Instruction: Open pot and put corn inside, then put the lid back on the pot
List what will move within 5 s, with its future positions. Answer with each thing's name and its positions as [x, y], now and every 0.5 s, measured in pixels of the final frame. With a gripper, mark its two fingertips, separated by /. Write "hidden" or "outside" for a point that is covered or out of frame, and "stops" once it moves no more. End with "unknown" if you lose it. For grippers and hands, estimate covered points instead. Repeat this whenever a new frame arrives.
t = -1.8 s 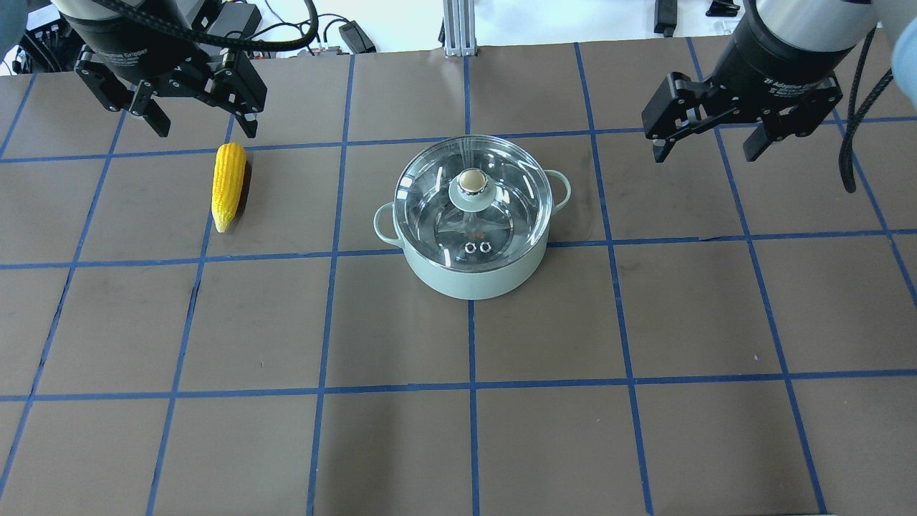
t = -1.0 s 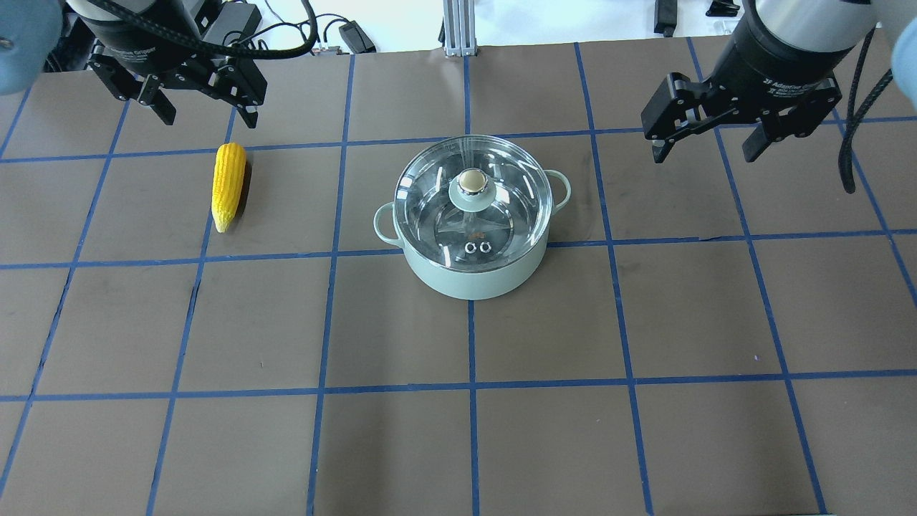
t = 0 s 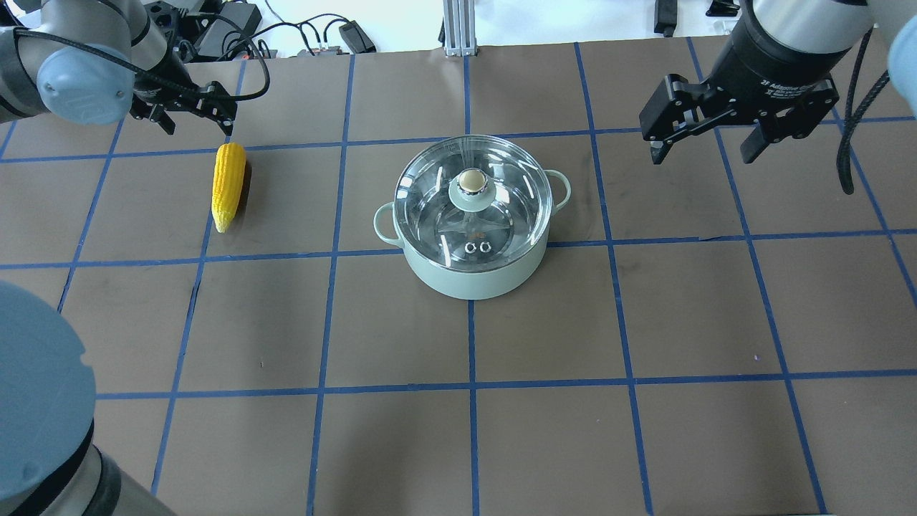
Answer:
yellow corn cob: [228, 186] [228, 186] [228, 186] [228, 186] [227, 186] [225, 181] [223, 177] [238, 170] [304, 159] [323, 154] [344, 154]
glass pot lid with knob: [473, 202] [473, 202] [473, 202] [473, 202] [473, 202] [473, 202] [473, 202] [473, 202] [473, 202] [474, 200] [512, 184]
robot's left gripper: [175, 128]/[229, 129] [185, 157]/[232, 156] [205, 173]/[249, 171] [211, 181]/[254, 178] [211, 173]/[249, 171] [212, 171]/[234, 170] [206, 158]/[225, 157] [253, 143]/[271, 141] [305, 135]/[324, 133] [320, 129]/[339, 127] [332, 129]/[351, 127]
robot's right gripper: [657, 159]/[739, 159] [657, 159]/[738, 159] [657, 160]/[739, 159] [657, 160]/[739, 159] [646, 163]/[724, 162] [526, 153]/[590, 156] [457, 172]/[514, 177] [445, 186]/[502, 190] [451, 191]/[499, 193] [460, 192]/[490, 193] [479, 171]/[512, 172]

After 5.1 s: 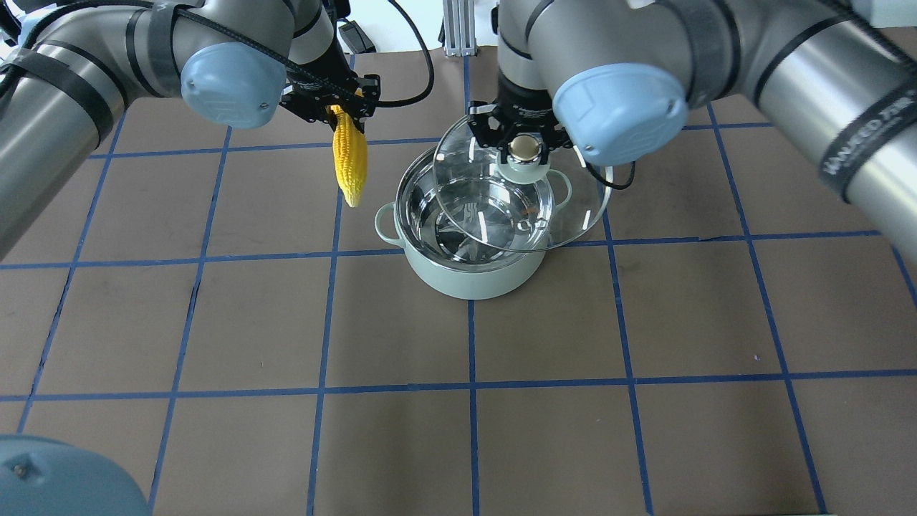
yellow corn cob: [348, 155] [402, 178] [456, 201] [474, 211] [488, 216] stops
glass pot lid with knob: [521, 181] [594, 181] [667, 181] [679, 182] [677, 182] [653, 177] [561, 169] [494, 178] [473, 193] stops
robot's left gripper: [340, 130]/[359, 128] [410, 151]/[431, 149] [455, 174]/[475, 173] [466, 186]/[485, 185] [446, 183]/[497, 182] [375, 149]/[434, 145] [258, 111]/[324, 103] [240, 111]/[310, 103] [237, 126]/[306, 120] [234, 143]/[302, 140] [232, 144]/[301, 140]
robot's right gripper: [496, 165]/[530, 166] [628, 150]/[669, 148] [662, 157]/[705, 154] [662, 160]/[705, 157] [660, 161]/[702, 158] [646, 157]/[687, 155] [514, 154]/[549, 154] [463, 175]/[495, 175] stops

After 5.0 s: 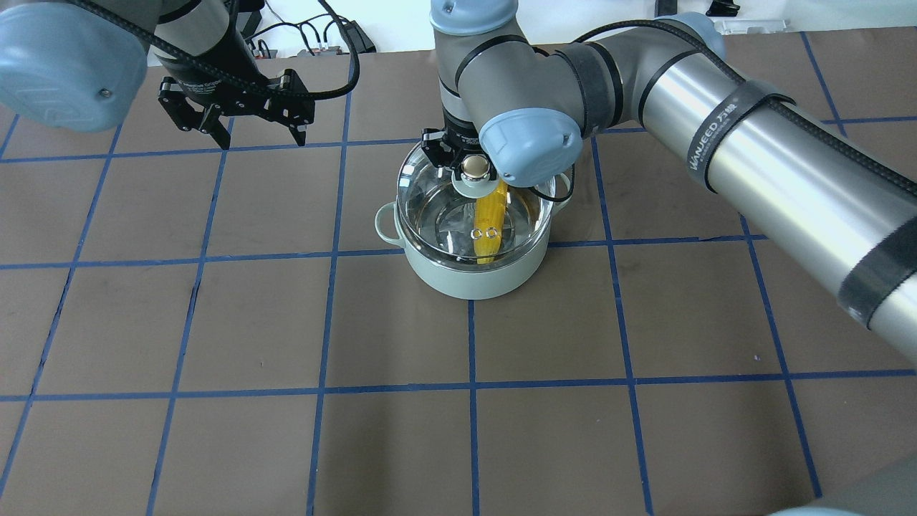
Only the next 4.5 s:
robot's right gripper: [460, 180]/[491, 180] [463, 183]/[493, 183] [461, 183]/[492, 183] [461, 185]/[491, 185] [461, 192]/[492, 191] [461, 192]/[492, 192] [461, 194]/[492, 194] [461, 195]/[492, 194] [450, 188]/[506, 186] [515, 153]/[582, 151]

